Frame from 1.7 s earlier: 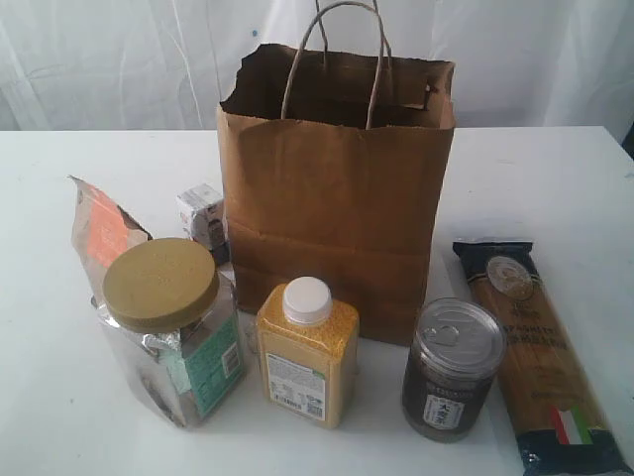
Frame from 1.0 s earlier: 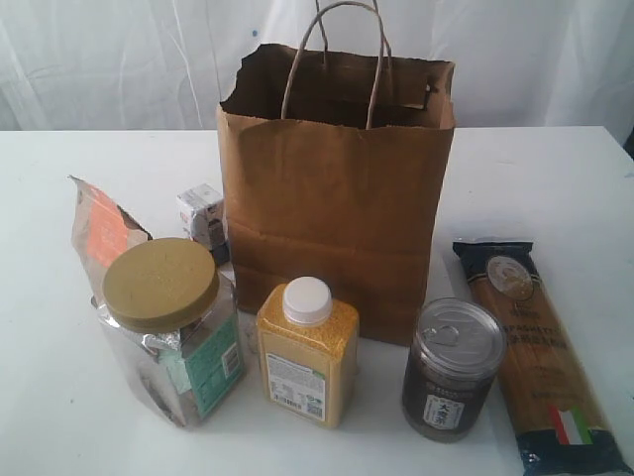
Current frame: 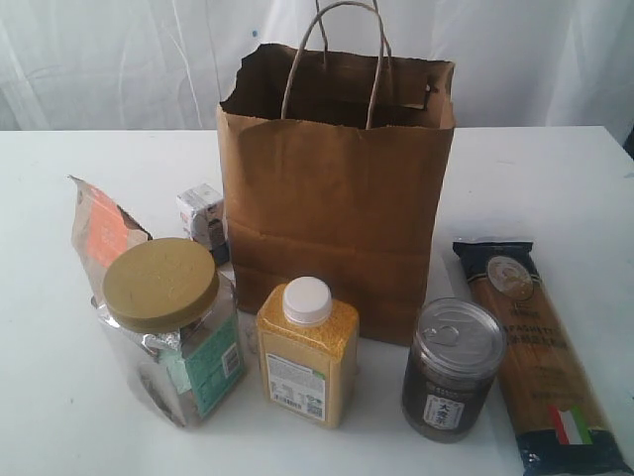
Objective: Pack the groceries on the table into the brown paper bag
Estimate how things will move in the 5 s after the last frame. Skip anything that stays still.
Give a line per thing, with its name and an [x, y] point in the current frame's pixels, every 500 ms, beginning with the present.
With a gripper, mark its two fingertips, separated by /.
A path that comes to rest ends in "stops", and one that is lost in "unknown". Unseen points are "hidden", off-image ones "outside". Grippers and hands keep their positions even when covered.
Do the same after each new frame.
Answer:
robot's left gripper: outside outside outside outside outside outside outside [56, 200]/[99, 209] [99, 178]/[145, 202] [150, 226]/[201, 263] [122, 209]/[195, 260]

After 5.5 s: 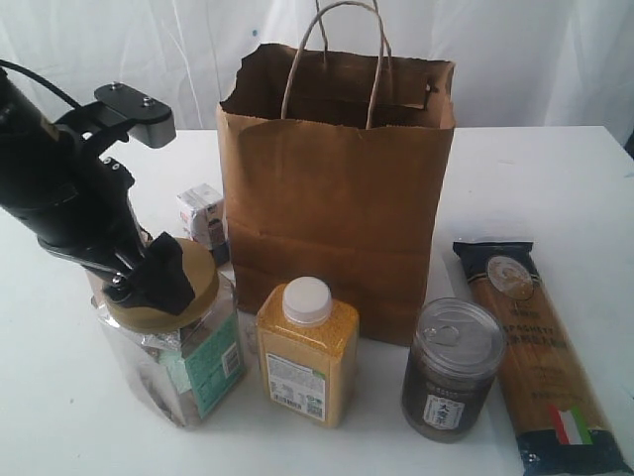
clear jar with gold lid: [170, 331] [168, 329] [165, 327] [159, 307] [160, 238] [171, 149] [173, 87] [176, 25] [227, 5] [287, 13] [323, 42]
robot's left gripper: [124, 225]/[198, 273] [135, 235]/[209, 279] [133, 236]/[205, 282] [120, 195]/[191, 248] [122, 149]/[196, 200] outside/[186, 18] outside outside outside outside outside

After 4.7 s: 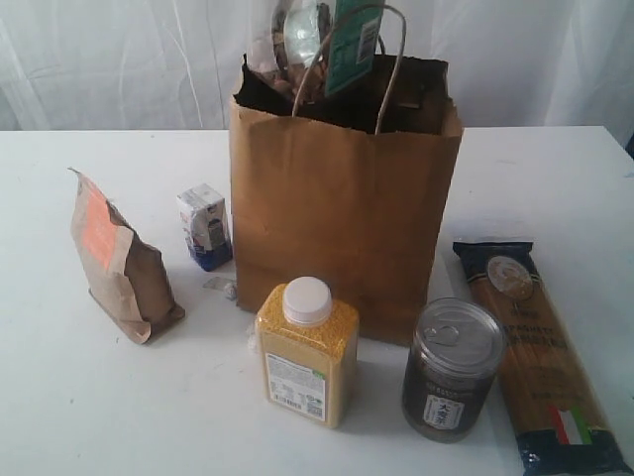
clear jar with gold lid: [317, 18] [327, 59] [336, 99] [340, 137] [336, 171] [333, 198] [329, 195] [321, 195] [330, 190] hidden hidden
brown paper bag with handles: [340, 195] [349, 199] [359, 202] [365, 205] [366, 207] [367, 208] [364, 203] [353, 196] [362, 198] [374, 198] [380, 196]
robot's left gripper: outside outside [304, 7]/[389, 31] [328, 26]/[407, 50] [321, 88]/[393, 115] [306, 94]/[376, 127] [307, 85]/[381, 113] [294, 87]/[369, 117] [301, 87]/[374, 118] [321, 74]/[396, 101] [309, 50]/[384, 84]

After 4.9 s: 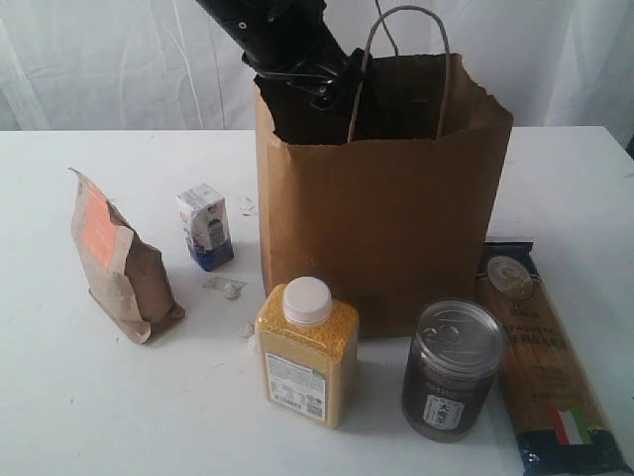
robot's left gripper: [318, 60]/[393, 91] outside/[370, 36] outside/[352, 2] outside outside outside outside outside outside outside/[0, 228] outside

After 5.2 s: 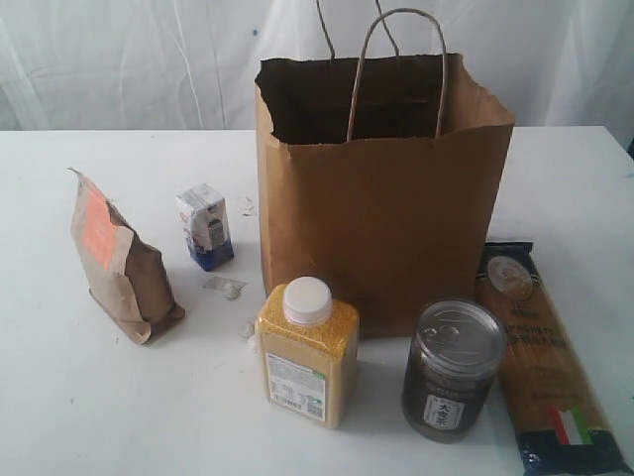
robot's right gripper: outside outside outside outside outside outside outside outside outside [531, 294]/[624, 260] [432, 337]/[505, 294]

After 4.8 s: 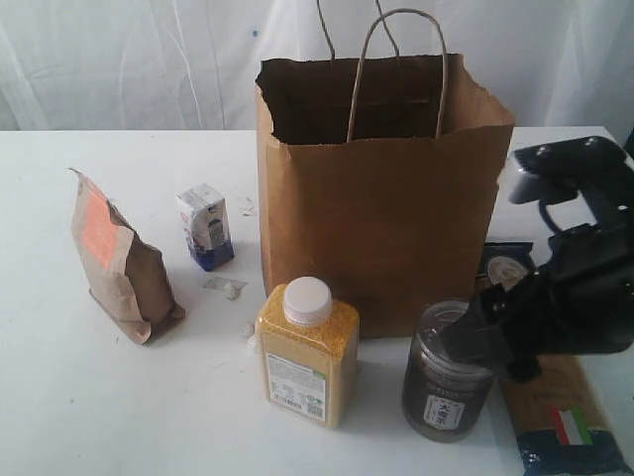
dark can with silver lid: [453, 370] [453, 370] [453, 370] [456, 365] [478, 317] [564, 125] [505, 17] [453, 63] [421, 121] [391, 107] [351, 106]
brown paper bag with handles: [380, 196] [380, 196] [380, 196] [380, 196] [380, 196] [380, 196] [380, 196] [373, 198] [366, 200] stops
robot's right gripper: [451, 326]/[528, 288] [424, 338]/[491, 285] [421, 347]/[485, 295] [422, 347]/[474, 305] [429, 307]/[488, 261] [575, 110]/outside outside outside [375, 83]/[438, 53] [362, 69]/[425, 44] [305, 85]/[363, 59]

